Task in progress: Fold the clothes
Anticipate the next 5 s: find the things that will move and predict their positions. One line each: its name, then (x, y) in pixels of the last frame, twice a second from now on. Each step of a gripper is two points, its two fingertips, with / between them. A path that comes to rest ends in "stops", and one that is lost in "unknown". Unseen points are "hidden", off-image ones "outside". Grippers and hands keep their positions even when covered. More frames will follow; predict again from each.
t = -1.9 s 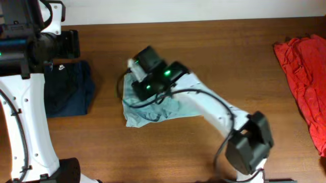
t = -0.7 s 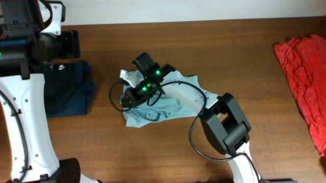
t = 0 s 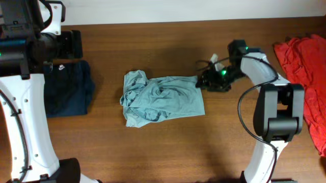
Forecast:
light blue garment: (160, 98) (184, 94) (208, 90) (208, 90) (202, 91) (198, 93) stops
robot's left gripper: (52, 43)/(80, 43) (52, 43)/(80, 43) (52, 43)/(80, 43) (52, 43)/(80, 43) (52, 43)/(81, 43) (56, 42)/(84, 42) (115, 46)/(131, 49) (174, 79)/(177, 82) (161, 70)/(166, 74) (154, 50)/(169, 57) (159, 66)/(172, 71)
robot's right gripper: (196, 86)/(207, 90) (188, 93)/(190, 94) (232, 69)/(232, 69) (185, 89)/(185, 89) (188, 77)/(200, 74) (195, 111)/(197, 111) (203, 87)/(210, 88) (207, 97)/(212, 98) (211, 106)/(216, 107) (207, 86)/(209, 86) (192, 93)/(192, 93)

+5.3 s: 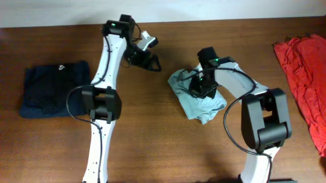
light blue garment: (197, 94) (198, 95) (199, 95) (199, 95) (205, 99) (201, 96) (196, 94) (195, 93) (196, 98) (161, 89) (103, 68)
robot's left gripper: (147, 65)/(161, 69) (152, 64)/(165, 69) (178, 73)/(189, 83) (182, 84)/(190, 88) (193, 94)/(193, 94) (182, 86)/(183, 86) (178, 87)/(185, 86) (180, 81)/(191, 80) (191, 87)/(191, 87) (162, 67)/(163, 67) (93, 42)/(94, 41)
robot's right gripper: (194, 97)/(194, 97) (197, 99)/(197, 99) (215, 84)/(223, 85) (215, 84)/(222, 85) (215, 88)/(222, 89) (210, 95)/(210, 95) (206, 99)/(206, 99) (206, 100)/(206, 100) (207, 101)/(207, 101) (222, 82)/(222, 82) (223, 81)/(223, 81)

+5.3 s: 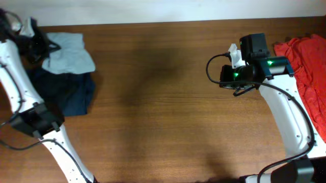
light blue garment: (68, 54) (60, 77) (48, 82) (41, 85) stops
robot's left gripper: (59, 50)/(60, 49) (43, 80)/(44, 79) (25, 100)/(31, 89) outside (42, 83)/(42, 83) (41, 46)/(58, 44) (44, 95)/(79, 91) (58, 102)/(89, 97) stops
robot's right gripper: (223, 81)/(223, 82) (223, 83)/(223, 83) (224, 82)/(224, 82) (224, 82)/(224, 82) (223, 85)/(223, 85) (238, 53)/(239, 53) (243, 77)/(277, 73) (239, 76)/(273, 72) (244, 75)/(279, 70) (225, 124)/(251, 121) (220, 127)/(244, 124)

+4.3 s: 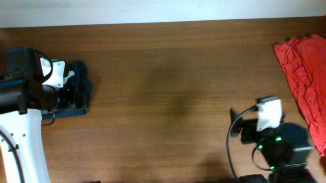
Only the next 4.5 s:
robot's left gripper: (59, 103)/(89, 97) (59, 103)/(89, 97) (59, 103)/(89, 97) (59, 103)/(89, 97) (59, 62)/(92, 63) (83, 98)/(112, 106) (91, 118)/(118, 124) stops
robot's right gripper: (232, 109)/(261, 105) (222, 126)/(247, 123) (220, 127)/(244, 124) stops

